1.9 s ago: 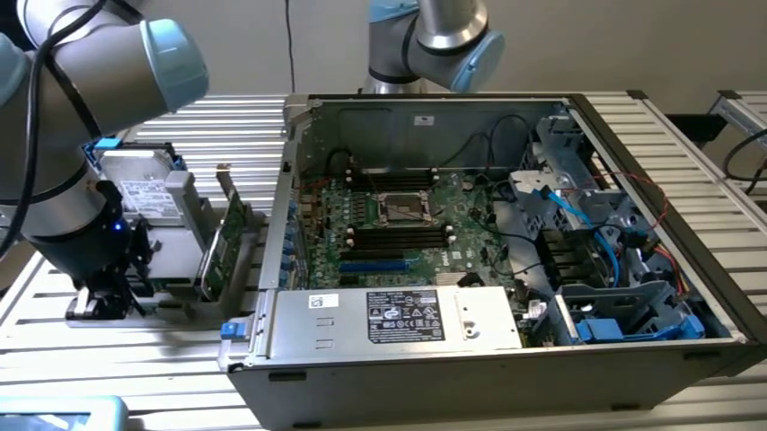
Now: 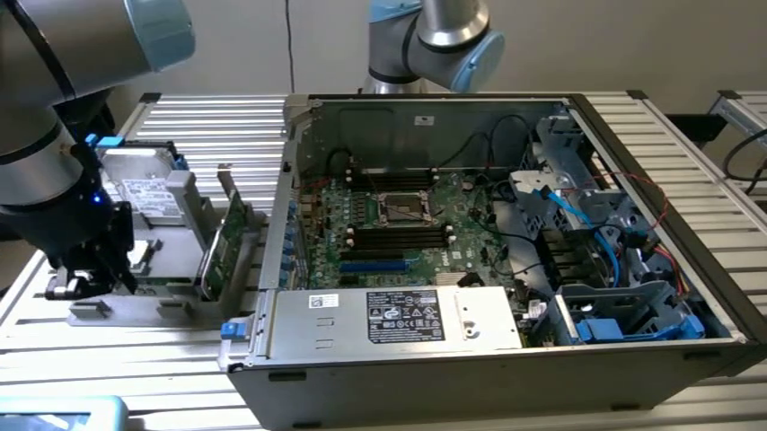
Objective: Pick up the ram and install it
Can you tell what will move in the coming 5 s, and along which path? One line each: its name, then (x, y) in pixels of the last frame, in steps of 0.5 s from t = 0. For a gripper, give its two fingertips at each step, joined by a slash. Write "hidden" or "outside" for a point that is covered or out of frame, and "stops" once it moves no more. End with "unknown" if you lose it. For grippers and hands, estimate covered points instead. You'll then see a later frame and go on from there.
green RAM module: (117, 289) (104, 278) (91, 268) (79, 257) (78, 248) (79, 239) (81, 231) (82, 222) (97, 217) (115, 213) (133, 209)
gripper: (127, 291)/(125, 294) (117, 281)/(115, 284) (107, 271)/(106, 274) (98, 259)/(97, 262) (92, 248)/(91, 251) (91, 236)/(90, 239) (94, 226)/(92, 229) (102, 219)/(100, 222) (124, 217)/(122, 220) (145, 215)/(144, 218) (160, 211)/(159, 214)

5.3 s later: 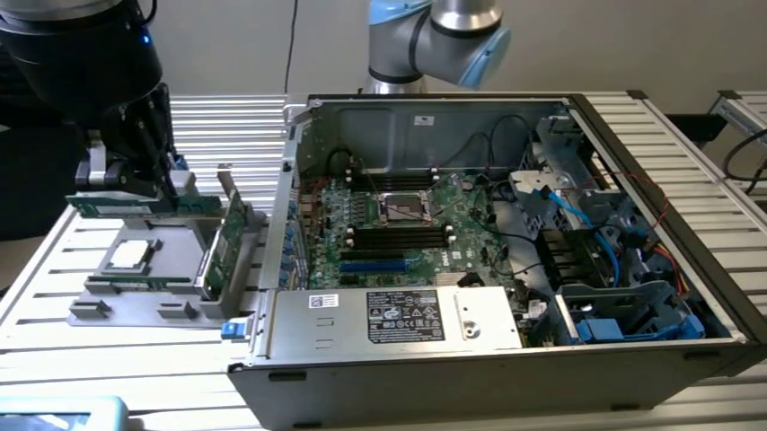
green RAM module: (144, 207) (166, 203) (189, 198) (212, 195) (236, 195) (258, 194) (284, 193) (311, 191) (335, 190) (357, 186) (378, 181)
gripper: (167, 206)/(166, 209) (183, 198)/(182, 201) (208, 196)/(207, 198) (233, 194)/(232, 197) (258, 193)/(258, 196) (282, 192)/(282, 195) (305, 192)/(305, 194) (328, 190)/(328, 193) (352, 189)/(352, 192) (374, 186)/(374, 188) (393, 180)/(394, 183)

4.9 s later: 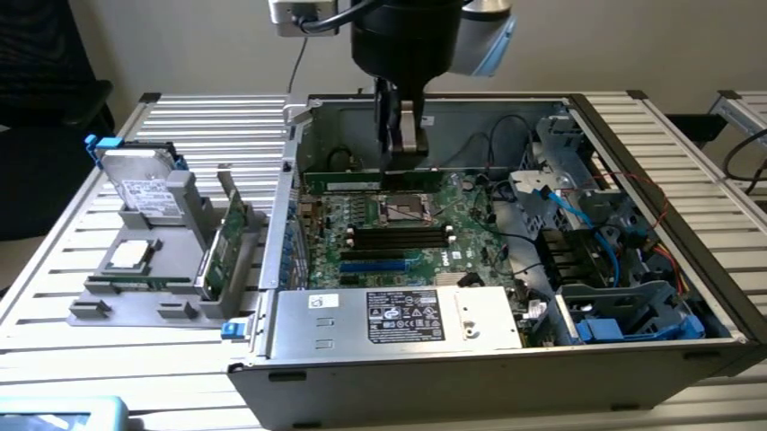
green RAM module: (374, 182) (390, 174) (404, 163) (408, 156) stops
gripper: (390, 182)/(390, 184) (404, 174)/(405, 176) (420, 162)/(420, 165) (424, 155)/(425, 157) stops

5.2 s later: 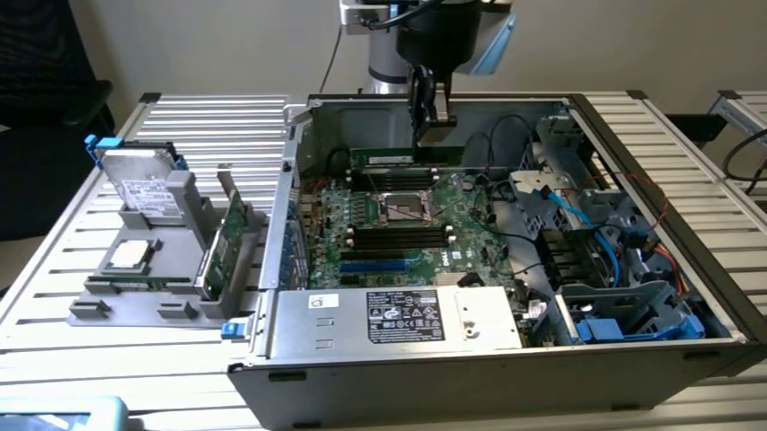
green RAM module: (407, 157) (407, 161) (406, 164) (405, 168) (405, 172) (405, 177) (404, 181) (404, 185) (404, 189) stops
gripper: (420, 156)/(420, 158) (418, 157)/(419, 159) (417, 162)/(418, 164) (417, 168)/(418, 169) (417, 173)/(418, 175) (417, 179)/(417, 181) (416, 182)/(416, 184) (415, 185)/(416, 187) (415, 190)/(416, 192) (415, 195)/(415, 197) (415, 198)/(415, 200)

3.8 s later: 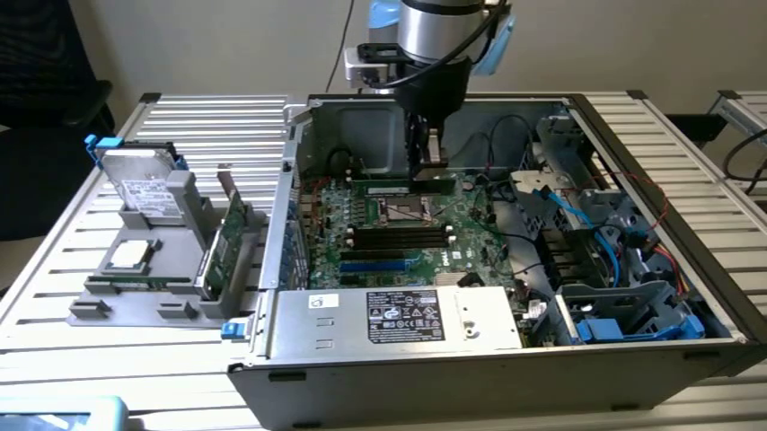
green RAM module: (404, 188) (404, 191) (403, 194) (403, 197) (403, 199) (403, 200) (403, 204) (403, 208) (403, 213) stops
gripper: (415, 187)/(416, 189) (415, 193)/(416, 195) (415, 198)/(415, 200) (415, 198)/(415, 200) (415, 198)/(415, 200) (415, 200)/(415, 202) (414, 204)/(414, 206) (413, 208)/(414, 210) (413, 211)/(414, 213) (413, 215)/(413, 217) (412, 218)/(413, 220)

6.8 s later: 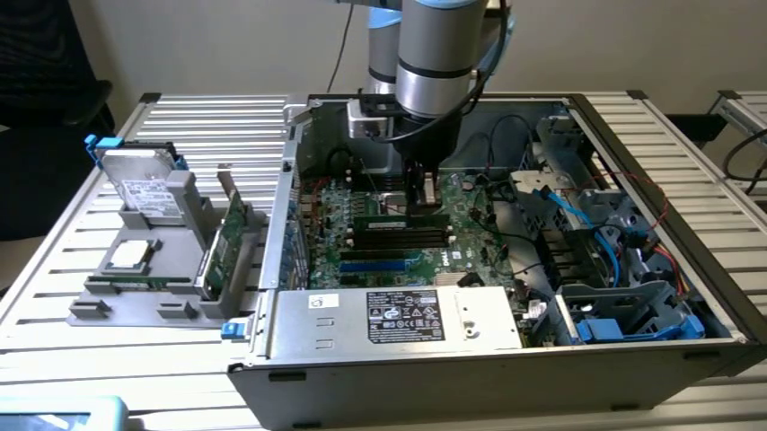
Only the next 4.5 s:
black office chair: (36, 126) (36, 126) (36, 126) (36, 127) (34, 131) (33, 135) (30, 142) (32, 157) (30, 170) (27, 174)

